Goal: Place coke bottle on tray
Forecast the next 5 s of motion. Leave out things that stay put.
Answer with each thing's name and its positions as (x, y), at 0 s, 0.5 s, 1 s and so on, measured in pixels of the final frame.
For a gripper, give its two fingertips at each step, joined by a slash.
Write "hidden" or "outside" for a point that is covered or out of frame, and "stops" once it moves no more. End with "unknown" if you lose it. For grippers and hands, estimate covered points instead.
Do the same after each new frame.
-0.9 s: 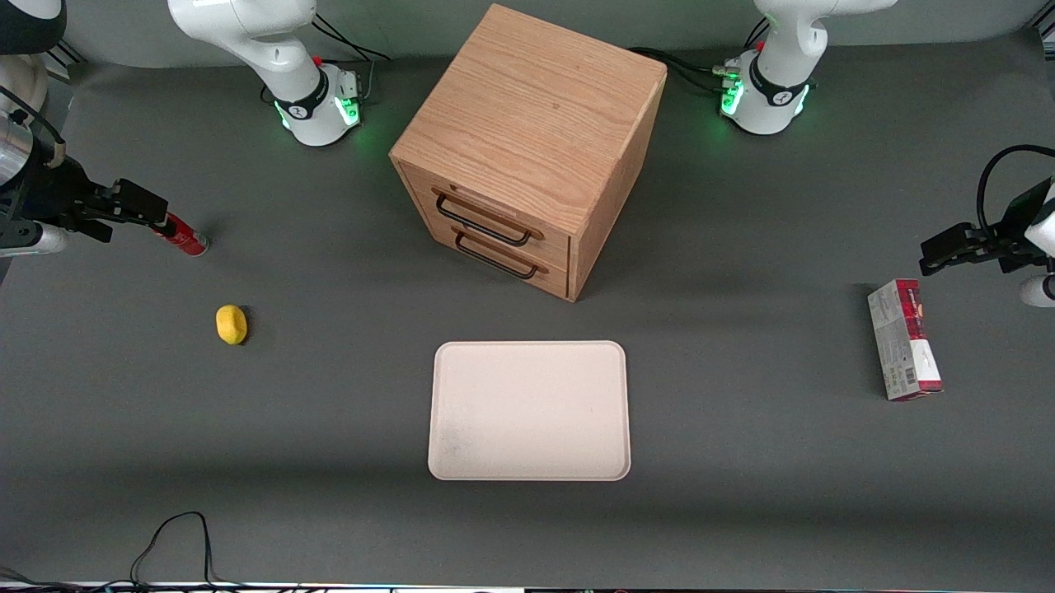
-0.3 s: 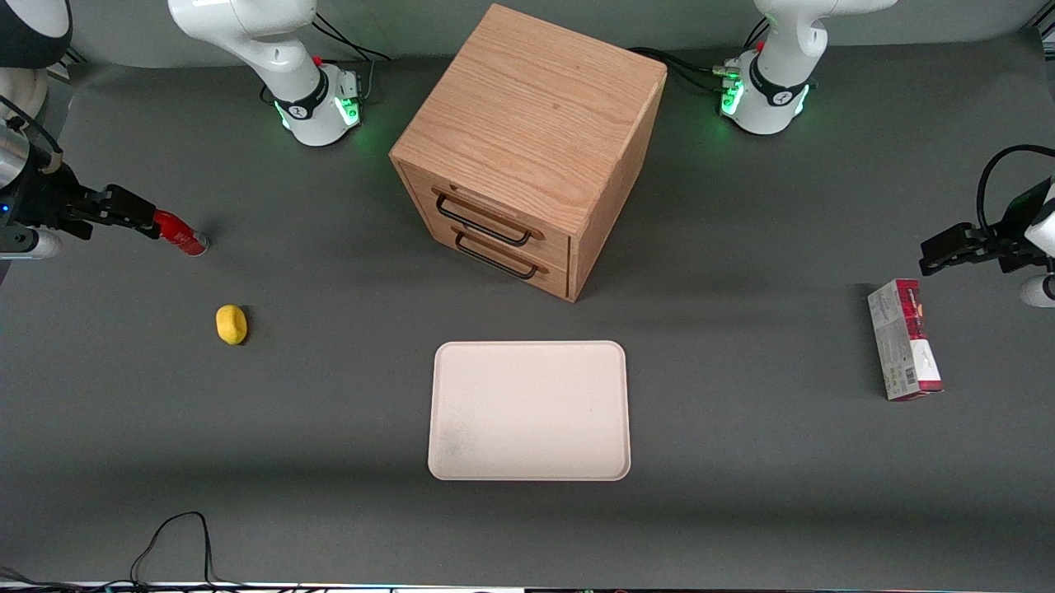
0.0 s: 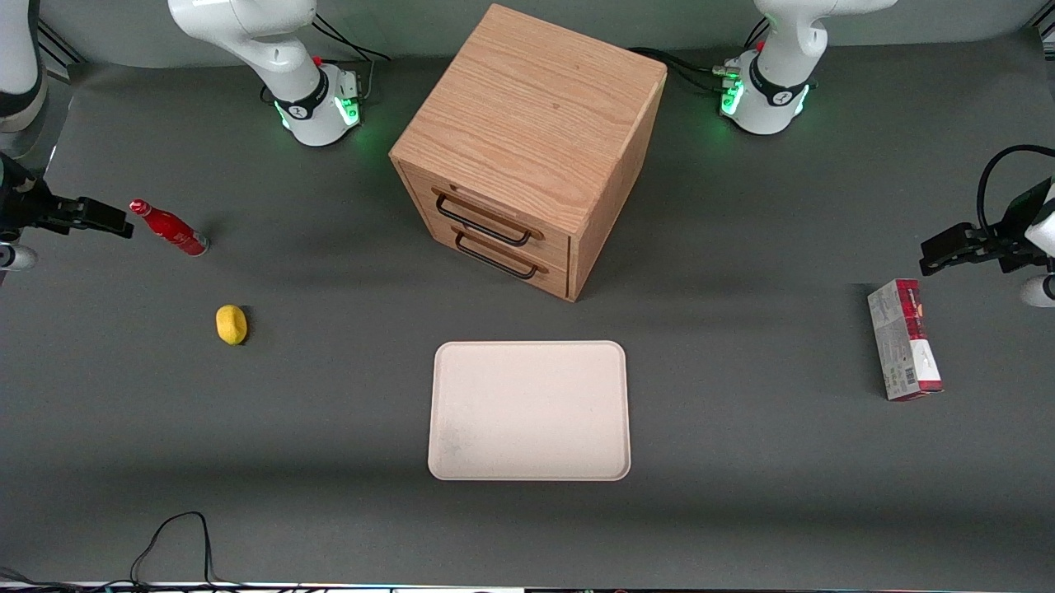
red coke bottle: (171, 229) (171, 229) (171, 229) (171, 229) (171, 229) (167, 232) (120, 266) (119, 303) (224, 324) (358, 342) (424, 383)
gripper: (73, 229)/(131, 233) (76, 227)/(124, 230) (117, 228)/(157, 229) (125, 219)/(166, 219) (134, 216)/(167, 217) (144, 216)/(162, 216) (97, 237)/(116, 237) (60, 297)/(88, 297) (180, 319)/(209, 317) (334, 317)/(362, 312) (399, 382)/(423, 377)

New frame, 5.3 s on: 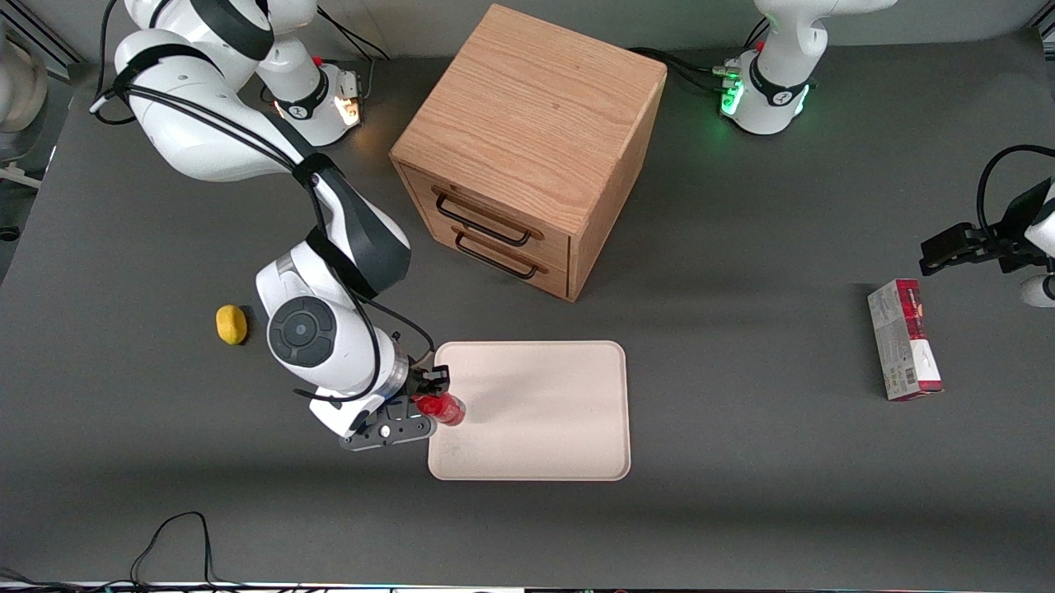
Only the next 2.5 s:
red coke bottle: (440, 407) (445, 426) stops
gripper: (414, 396)/(437, 392) (423, 414)/(446, 410) (423, 420)/(446, 417) (396, 424)/(449, 418) (262, 370)/(322, 368) (140, 275)/(200, 279)

